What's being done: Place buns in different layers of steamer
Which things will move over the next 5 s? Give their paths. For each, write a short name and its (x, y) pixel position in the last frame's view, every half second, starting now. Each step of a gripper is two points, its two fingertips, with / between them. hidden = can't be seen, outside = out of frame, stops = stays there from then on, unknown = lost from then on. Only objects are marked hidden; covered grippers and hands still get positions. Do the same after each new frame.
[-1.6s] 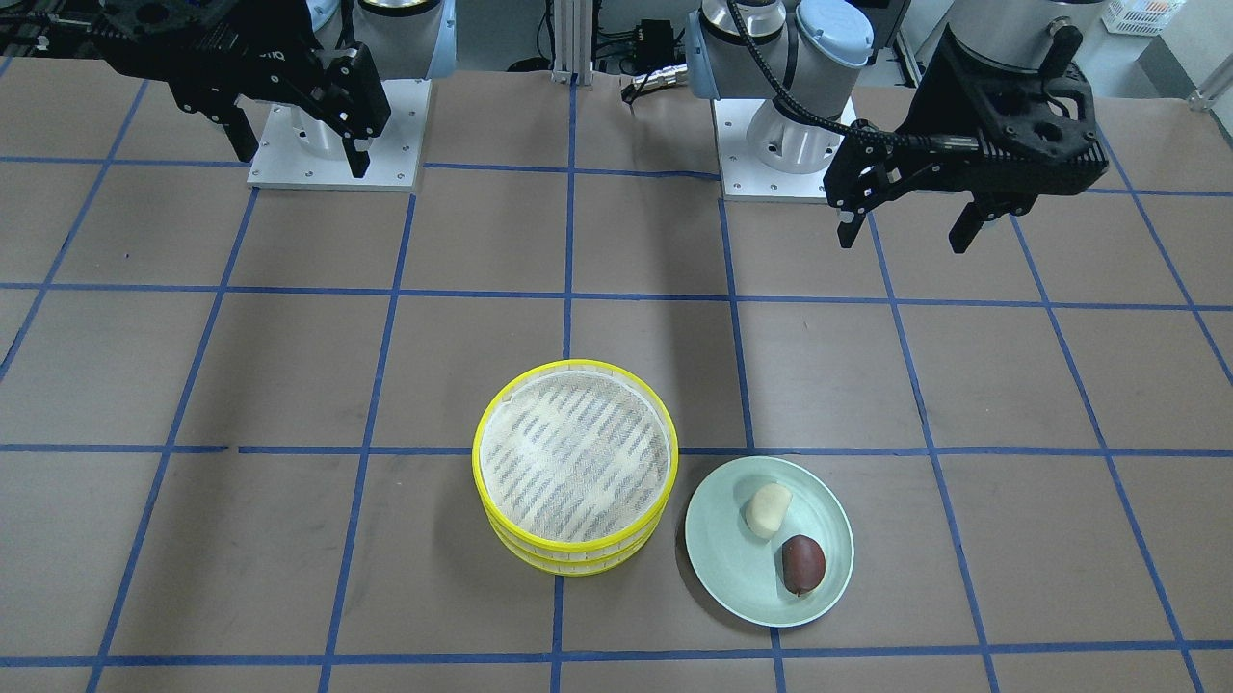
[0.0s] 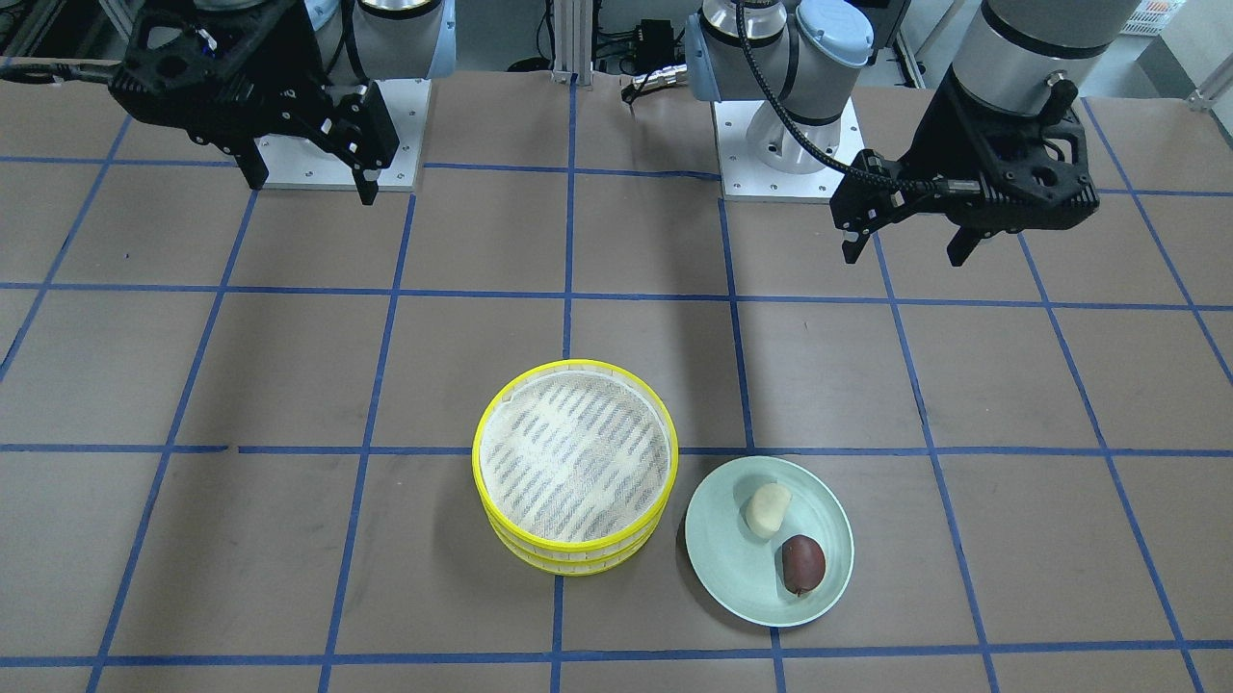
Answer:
yellow-rimmed steamer layer: (574, 460) (574, 460) (574, 460) (573, 459) (573, 459) (571, 456) (566, 442) (514, 382) (449, 308) (383, 234) (360, 206)
white bun: (767, 508) (767, 508) (767, 508) (767, 508) (767, 508) (767, 509) (765, 511) (743, 505) (715, 496) (686, 486) (631, 469)
robot's left gripper: (945, 261)/(850, 259) (950, 275)/(856, 270) (928, 354)/(842, 343) (891, 417)/(813, 397) (855, 480)/(784, 448) (815, 506)/(755, 475) (804, 511)/(748, 482) (789, 510)/(749, 489) (773, 498)/(765, 494) (730, 479)/(721, 475) (633, 457)/(627, 454)
robot's right gripper: (369, 203)/(268, 189) (395, 321)/(298, 308) (473, 391)/(385, 381) (497, 419)/(420, 407) (498, 423)/(445, 415) (484, 425)/(462, 422) (473, 421)/(466, 420) (430, 391)/(423, 390) (310, 274)/(301, 273) (245, 197)/(236, 196) (243, 181)/(233, 180)

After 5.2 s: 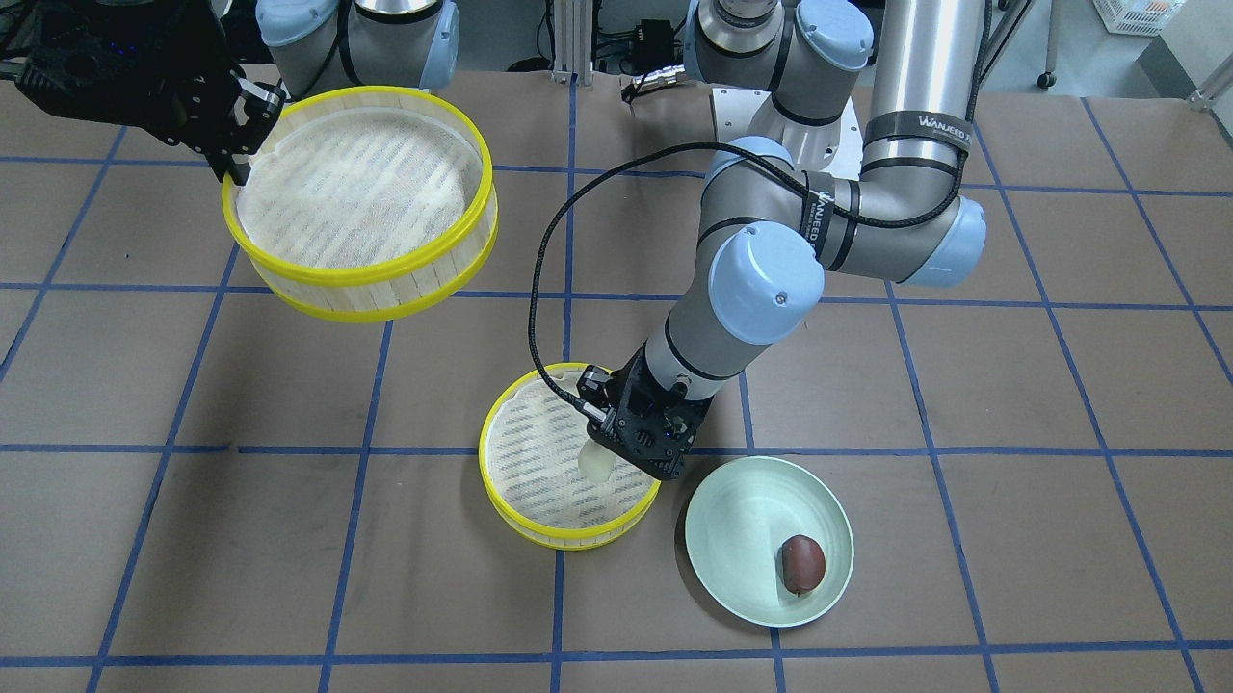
yellow-rimmed steamer layer: (360, 204) (360, 203) (360, 202) (362, 221) (364, 248) (448, 330) (555, 427) (563, 429) (570, 430) stops
white bun: (597, 458) hidden hidden hidden (622, 416) hidden hidden hidden hidden hidden hidden
brown bun: (803, 562) (803, 562) (803, 562) (803, 562) (803, 562) (803, 562) (803, 562) (803, 562) (803, 562) (809, 559) (834, 546)
robot's left gripper: (609, 446)/(603, 443) (622, 446)/(580, 420) (653, 455)/(587, 415) (714, 473)/(643, 439) (800, 501)/(722, 477) (841, 522)/(763, 512) (834, 535)/(760, 530) (836, 553)/(764, 547) (825, 559)/(768, 554) (809, 559)/(792, 558) (843, 541)/(830, 540)
robot's right gripper: (242, 180)/(233, 179) (243, 179)/(234, 178) (244, 180)/(234, 179) (244, 181)/(235, 179) (242, 212)/(232, 211) (338, 321)/(330, 320) (453, 402)/(446, 401) (474, 410)/(467, 409) (481, 408)/(474, 407) stops

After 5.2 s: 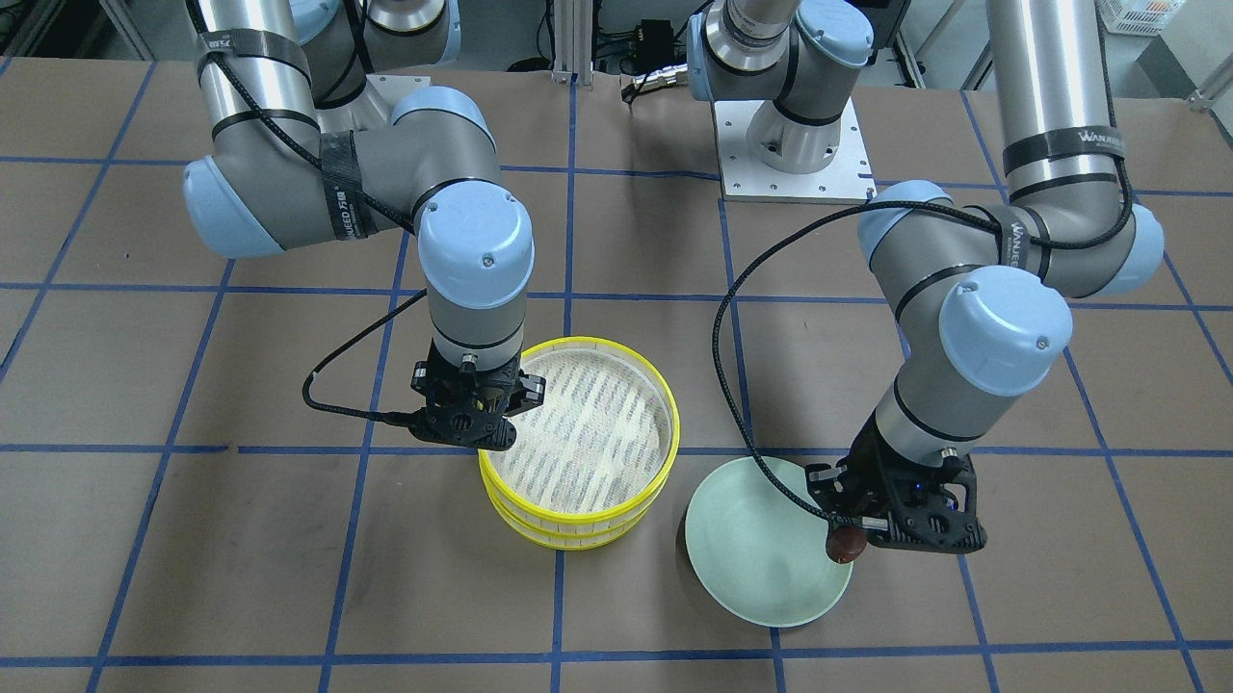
brown bun: (846, 539) (849, 498) (829, 472) (795, 456) (750, 440) (683, 427) (617, 413) (576, 406) (545, 400) stops
robot's left gripper: (846, 524)/(837, 524) (850, 478)/(841, 477) (851, 464)/(841, 463) (833, 448)/(823, 447) (733, 421)/(723, 420) (622, 399)/(613, 398) (606, 390)/(571, 385) (628, 383)/(545, 368) (691, 369)/(606, 358) (834, 314)/(742, 304) (899, 243)/(802, 240)
robot's right gripper: (484, 417)/(477, 416) (482, 416)/(475, 415) (482, 414)/(474, 413) (499, 409)/(440, 402) (457, 277)/(359, 265) (402, 172)/(299, 157) (387, 158)/(278, 156) (363, 169)/(252, 168) (362, 171)/(251, 169) (340, 194)/(227, 192) (340, 206)/(225, 204)

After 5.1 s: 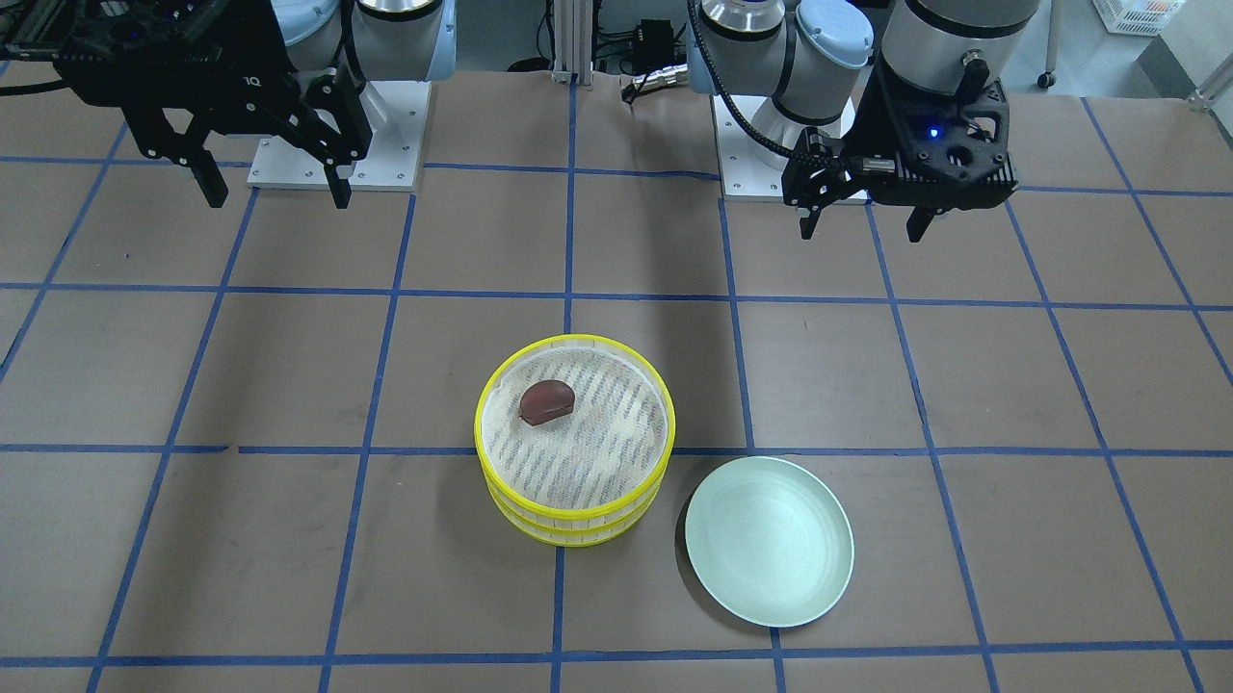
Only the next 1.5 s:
robot's left gripper: (903, 238)/(806, 235) (894, 223)/(799, 219) (907, 219)/(812, 216) (927, 221)/(832, 221)

